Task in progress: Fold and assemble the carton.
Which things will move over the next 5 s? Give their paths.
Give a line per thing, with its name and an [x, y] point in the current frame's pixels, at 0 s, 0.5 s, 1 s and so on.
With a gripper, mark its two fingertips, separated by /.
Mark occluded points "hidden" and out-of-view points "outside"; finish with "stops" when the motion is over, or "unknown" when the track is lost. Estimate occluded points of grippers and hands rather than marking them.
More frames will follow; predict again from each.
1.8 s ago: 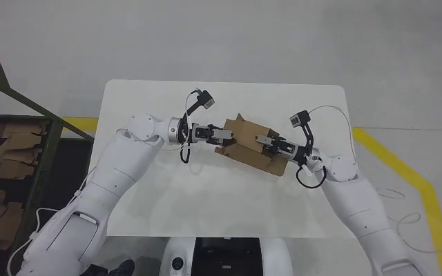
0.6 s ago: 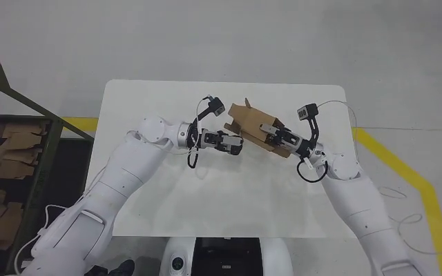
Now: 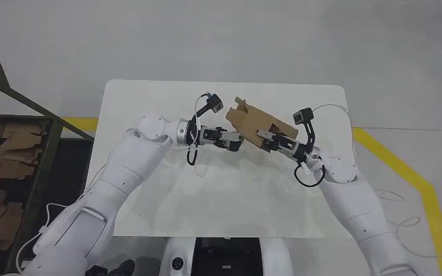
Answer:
brown cardboard carton: [260, 126] [260, 128] [261, 132] [260, 136] [257, 139] [256, 140] [256, 141] [255, 142] [257, 140] [263, 135] [269, 130]
robot's left gripper: [240, 143]/[239, 137] [239, 143]/[238, 137] [233, 141]/[232, 134] [217, 130]/[215, 122] [225, 136]/[223, 128] [231, 136]/[227, 128] [238, 140]/[235, 133] [237, 138]/[235, 130] [239, 137]/[237, 131] [241, 140]/[239, 134] [235, 138]/[232, 132]
robot's right gripper: [257, 131]/[256, 131] [257, 133]/[257, 133] [265, 128]/[264, 128] [266, 132]/[266, 132] [260, 138]/[260, 138] [259, 138]/[259, 138] [259, 138]/[259, 138] [259, 140]/[259, 140] [256, 143]/[256, 143] [258, 141]/[258, 141] [272, 129]/[272, 129]

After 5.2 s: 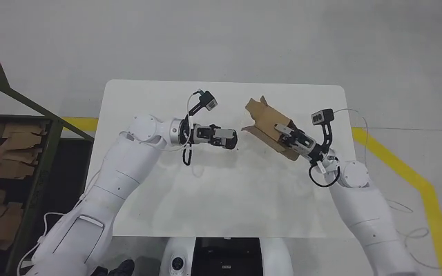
brown cardboard carton: [271, 128] [262, 135] [254, 142] [251, 148] [249, 152] [247, 152] [248, 151] [251, 148] [255, 145] [257, 142] [259, 142]
robot's left gripper: [236, 140]/[233, 134] [238, 139]/[235, 132] [238, 139]/[235, 133] [235, 136]/[231, 129] [224, 124]/[221, 117] [229, 128]/[227, 120] [232, 132]/[229, 125] [238, 135]/[237, 129] [239, 135]/[236, 128] [228, 135]/[232, 131] [225, 137]/[236, 136]
robot's right gripper: [275, 125]/[275, 125] [266, 132]/[266, 132] [255, 143]/[255, 143] [255, 144]/[255, 144] [248, 156]/[248, 156] [239, 165]/[239, 165] [253, 147]/[252, 147] [252, 147]/[252, 147] [253, 146]/[253, 146] [261, 139]/[261, 139] [263, 139]/[263, 139]

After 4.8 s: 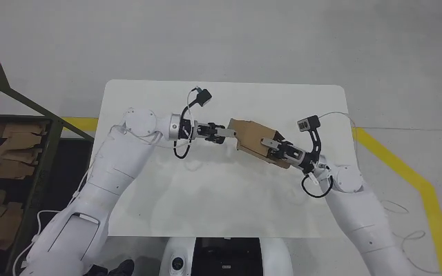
brown cardboard carton: [258, 141] [260, 142] [261, 145] [260, 147] stops
robot's left gripper: [225, 135]/[234, 134] [226, 136]/[237, 135] [225, 137]/[238, 134] [226, 140]/[239, 136] [231, 142]/[244, 140] [233, 142]/[245, 141] [235, 142]/[248, 142] [237, 143]/[250, 143] [239, 144]/[252, 144] [232, 141]/[245, 140] [233, 144]/[247, 145]
robot's right gripper: [261, 139]/[261, 140] [265, 141]/[265, 141] [264, 143]/[264, 143] [264, 143]/[264, 143] [262, 147]/[261, 147] [262, 147]/[262, 147] [263, 147]/[263, 147] [264, 147]/[264, 147] [265, 147]/[264, 147] stops

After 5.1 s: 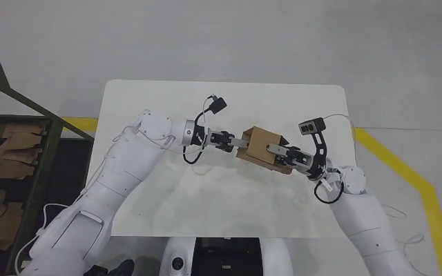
brown cardboard carton: [262, 149] [262, 150] [263, 147] [265, 147] [267, 147] [265, 148] [264, 150] [262, 152] [258, 153] [255, 154] [253, 155]
robot's left gripper: [233, 144]/[247, 145] [236, 144]/[251, 146] [225, 136]/[237, 137] [218, 111]/[231, 135] [214, 114]/[223, 147] [218, 118]/[225, 153] [225, 119]/[231, 160] [231, 127]/[234, 169] [237, 128]/[237, 171] [240, 133]/[241, 174] [241, 134]/[242, 173]
robot's right gripper: [267, 146]/[267, 146] [266, 148]/[266, 148] [266, 144]/[266, 144] [265, 146]/[264, 146] [266, 140]/[265, 140] [265, 140]/[264, 140] [261, 144]/[261, 144] [259, 144]/[258, 145] [250, 150]/[250, 150] stops

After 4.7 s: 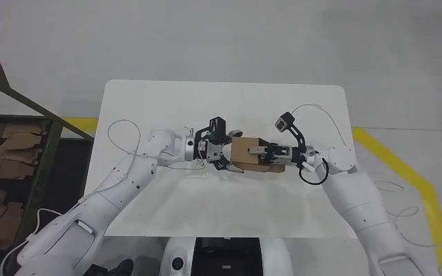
brown cardboard carton: [253, 155] [253, 155] [253, 155] [253, 154] [248, 149] [246, 144] [250, 148] [251, 149] [251, 150] stops
robot's left gripper: [241, 134]/[242, 174] [242, 137]/[244, 171] [244, 140]/[246, 168] [243, 139]/[244, 163] [236, 136]/[239, 160] [232, 129]/[236, 154] [238, 134]/[241, 160] [239, 134]/[242, 161] [240, 137]/[242, 165] stops
robot's right gripper: [248, 150]/[248, 150] [247, 151]/[247, 151] [247, 151]/[247, 151] [250, 148]/[248, 151] [265, 139]/[263, 142] [266, 159]/[266, 159] [261, 155]/[261, 155] [260, 151]/[260, 151] [275, 130]/[275, 130] [260, 140]/[260, 140] [266, 137]/[266, 137]

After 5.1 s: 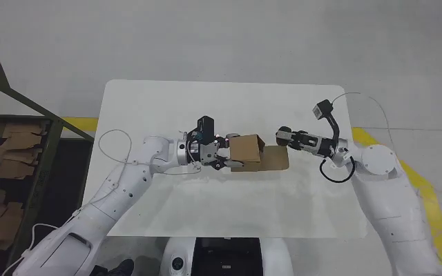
brown cardboard carton: [253, 153] [252, 150] [251, 149] [249, 151] [248, 154] [247, 158] [244, 160] [241, 162] [239, 163] [237, 164] [235, 164]
robot's left gripper: [241, 138]/[243, 166] [238, 135]/[240, 163] [238, 135]/[241, 162] [240, 136]/[244, 164] [241, 137]/[244, 166] [239, 136]/[244, 168] [234, 133]/[240, 165] [218, 125]/[228, 156] [207, 120]/[220, 151] [205, 119]/[218, 151] [202, 117]/[215, 149]
robot's right gripper: [275, 134]/[275, 134] [287, 145]/[287, 145] [271, 151]/[271, 151] [266, 153]/[266, 153] [268, 152]/[268, 152] [266, 153]/[265, 155] [277, 153]/[277, 153] [261, 157]/[261, 158] [248, 157]/[249, 158] [244, 158]/[245, 159] [240, 160]/[242, 161]

